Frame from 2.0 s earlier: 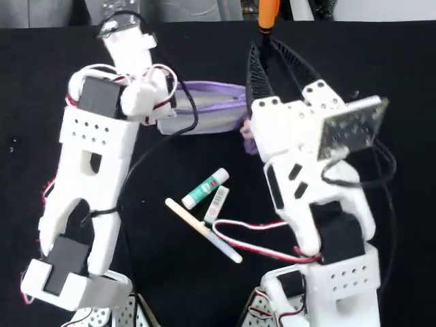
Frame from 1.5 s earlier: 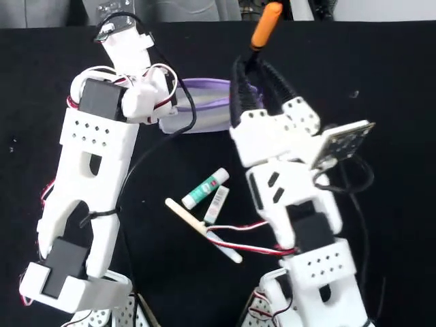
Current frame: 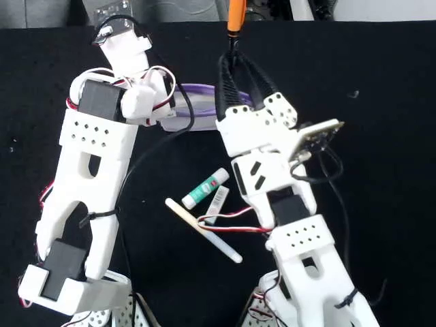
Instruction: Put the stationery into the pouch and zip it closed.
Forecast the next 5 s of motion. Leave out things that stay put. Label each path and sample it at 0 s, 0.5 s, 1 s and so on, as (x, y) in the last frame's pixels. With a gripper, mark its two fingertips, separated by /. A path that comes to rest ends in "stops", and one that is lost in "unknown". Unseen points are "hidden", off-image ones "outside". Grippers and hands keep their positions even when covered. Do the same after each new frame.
purple mesh zipper pouch: (208, 107) (203, 103) (198, 98) (193, 94) (190, 94) (158, 91) (106, 86) (53, 81) (37, 80) stops
orange and black pen: (233, 44) (223, 56) (213, 67) (203, 79) hidden hidden hidden (42, 111) (37, 111) stops
left gripper: (171, 113)/(172, 110) (165, 110)/(167, 107) (160, 107)/(161, 103) (154, 104)/(155, 100) (152, 103)/(153, 100) (119, 101)/(120, 97) (66, 97)/(67, 94) (12, 93)/(13, 90) outside outside outside
right gripper: (224, 55)/(238, 53) (212, 63)/(226, 59) (200, 70)/(214, 65) (187, 78)/(202, 71) (188, 76)/(224, 58) (188, 97)/(229, 76) (188, 133)/(222, 113) (187, 169)/(216, 151) (175, 208)/(198, 190) (174, 217)/(192, 199) (173, 218)/(186, 202)

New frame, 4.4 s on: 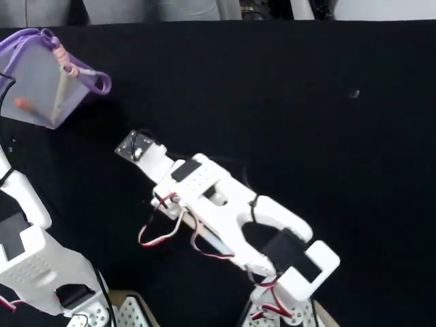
purple mesh zipper pouch: (37, 80) (37, 80) (37, 80) (59, 80) (126, 86) (213, 102) (213, 104) (213, 104) (209, 102) (173, 91) (130, 77)
orange and black pen: (36, 111) (36, 111) (36, 111) (54, 106) (80, 99) hidden hidden hidden hidden hidden hidden
cream and blue pen: (204, 230) hidden hidden (211, 208) (243, 147) (276, 78) (258, 55) (251, 50) hidden hidden (131, 91)
left gripper: outside outside outside outside (92, 95)/(94, 91) (174, 102)/(175, 98) (177, 105)/(178, 102) (177, 105)/(178, 102) (172, 103)/(173, 100) (133, 95)/(135, 92) (86, 85)/(88, 82)
right gripper: (174, 217)/(193, 199) (173, 219)/(187, 201) (174, 213)/(183, 204) (189, 188)/(197, 181) (226, 121)/(239, 115) (264, 46)/(284, 40) (264, 15)/(285, 10) (260, 14)/(280, 10) (224, 63)/(250, 55) (220, 101)/(249, 93) (223, 137)/(253, 130)

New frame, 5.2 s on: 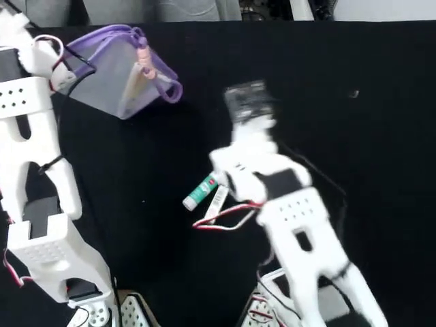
purple mesh zipper pouch: (112, 72) (97, 72) (97, 72) (97, 72) (101, 72) (150, 74) (192, 90) (216, 101) (214, 99) (211, 97) (208, 97)
cream and blue pen: (131, 91) (113, 89) (113, 89) (113, 89) (115, 89) (151, 87) (192, 104) (218, 118) (216, 120) (213, 121) (211, 119)
green and white glue stick: (205, 189) (205, 189) (205, 189) hidden hidden hidden hidden (262, 75) (247, 67) (234, 64) (236, 63)
white rectangular eraser: (217, 205) (217, 205) (217, 205) (217, 205) (214, 218) stops
left gripper: (67, 81)/(69, 78) (50, 81)/(52, 78) (50, 81)/(52, 78) (50, 81)/(52, 78) (57, 80)/(59, 77) (116, 83)/(118, 79) (158, 92)/(160, 89) (180, 99)/(181, 96) (177, 97)/(179, 93) (175, 95)/(176, 91) (171, 93)/(172, 90)
right gripper: (225, 151)/(255, 144) (198, 191)/(218, 170) (198, 198)/(197, 176) (198, 200)/(193, 185) (196, 190)/(191, 176) (231, 120)/(243, 110) (245, 85)/(265, 77) (248, 66)/(273, 62) (237, 60)/(261, 61) (225, 57)/(248, 57) (226, 61)/(253, 60)

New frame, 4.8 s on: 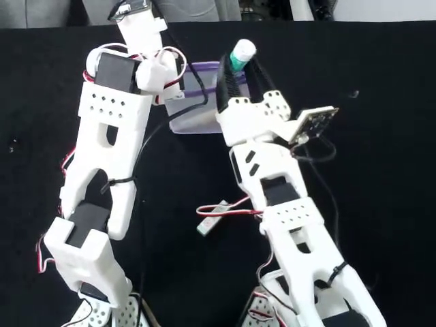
purple mesh zipper pouch: (211, 97) (204, 97) (167, 78) (133, 68) (106, 60) (101, 58) (101, 58) (104, 58) (123, 61) (164, 71) (203, 84)
cream and blue pen: (213, 121) (208, 118) (181, 93) (145, 85) (119, 73) (114, 70) (114, 70) (116, 71) (130, 73) (165, 82) (203, 98)
green and white glue stick: (236, 63) hidden (166, 95) (134, 84) (106, 76) (100, 75) (100, 75) (102, 75) (114, 78) (146, 87) (183, 101)
white rectangular eraser: (214, 218) (214, 218) (214, 218) (214, 218) hidden hidden hidden hidden hidden hidden (272, 82)
left gripper: (175, 95)/(176, 91) (164, 91)/(166, 88) (119, 80)/(121, 76) (89, 73)/(91, 69) (62, 66)/(64, 62) (57, 64)/(60, 61) (58, 64)/(60, 61) (63, 64)/(65, 61) (86, 66)/(88, 63) (130, 74)/(132, 70) (165, 81)/(167, 78)
right gripper: (225, 56)/(249, 56) (228, 68)/(260, 65) (228, 123)/(260, 107) (211, 199)/(236, 178) (212, 231)/(219, 205) (213, 232)/(211, 207) (214, 228)/(208, 211) (215, 226)/(207, 215) (226, 200)/(223, 190) (250, 137)/(258, 128) (262, 81)/(279, 76)

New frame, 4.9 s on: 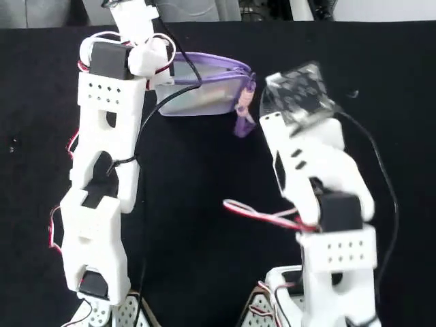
purple mesh zipper pouch: (203, 84) (202, 86) (202, 86) (200, 84) (197, 83) (195, 82) (194, 82) (196, 81) (195, 80) (191, 80) (190, 80)
white rectangular eraser: (275, 87) (258, 61) (232, 41) (224, 42) (218, 43) (213, 45) (204, 49) (203, 51) (196, 69) (185, 95) (184, 95)
left gripper: (166, 81)/(167, 78) (165, 83)/(166, 80) (165, 83)/(166, 80) (165, 82)/(166, 79) (162, 80)/(164, 77) (160, 79)/(161, 76) (158, 78)/(159, 75) (160, 78)/(161, 75) (158, 77)/(159, 74) (153, 76)/(154, 73) (151, 76)/(153, 72)
right gripper: (266, 87)/(281, 82) (249, 55)/(270, 52) (230, 34)/(251, 35) (222, 33)/(241, 35) (215, 34)/(234, 36) (209, 38)/(228, 40) (196, 45)/(215, 44) (193, 45)/(216, 40) (208, 43)/(235, 37) (255, 44)/(289, 43) (265, 66)/(296, 62)

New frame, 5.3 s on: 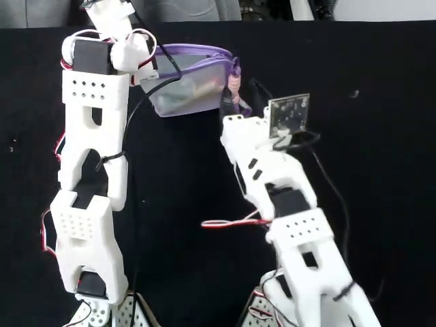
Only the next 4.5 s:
purple mesh zipper pouch: (190, 80) (190, 80) (190, 80) (189, 78) (187, 76) (189, 78) (191, 75) (192, 72) (216, 86) (244, 105)
orange and black pen: hidden hidden hidden hidden hidden hidden hidden (191, 93) (201, 102) (214, 112)
cream and blue pen: (196, 95) (196, 95) (196, 95) (195, 93) (193, 92) (195, 94) (195, 95) (194, 96) (207, 104) (222, 113)
green and white glue stick: (176, 96) (176, 96) (176, 96) (175, 95) (174, 94) (175, 95) (175, 93) (176, 91) (192, 103) (211, 119)
white rectangular eraser: (184, 95) (184, 95) (184, 95) (183, 94) (182, 93) (183, 94) (182, 90) (180, 87) (205, 102) (236, 122)
left gripper: (151, 76)/(153, 72) (151, 76)/(153, 72) (151, 76)/(153, 72) (151, 75)/(152, 72) (150, 75)/(151, 72) (151, 76)/(153, 72) (152, 71)/(161, 56) (154, 66)/(170, 39) (153, 65)/(171, 36) (152, 64)/(171, 35)
right gripper: (226, 87)/(253, 80) (229, 87)/(246, 83) (236, 86)/(243, 83) (230, 81)/(238, 78) (221, 75)/(230, 72) (232, 84)/(240, 81) (230, 73)/(238, 70) (227, 62)/(236, 58) (260, 66)/(269, 62) (302, 73)/(310, 70)

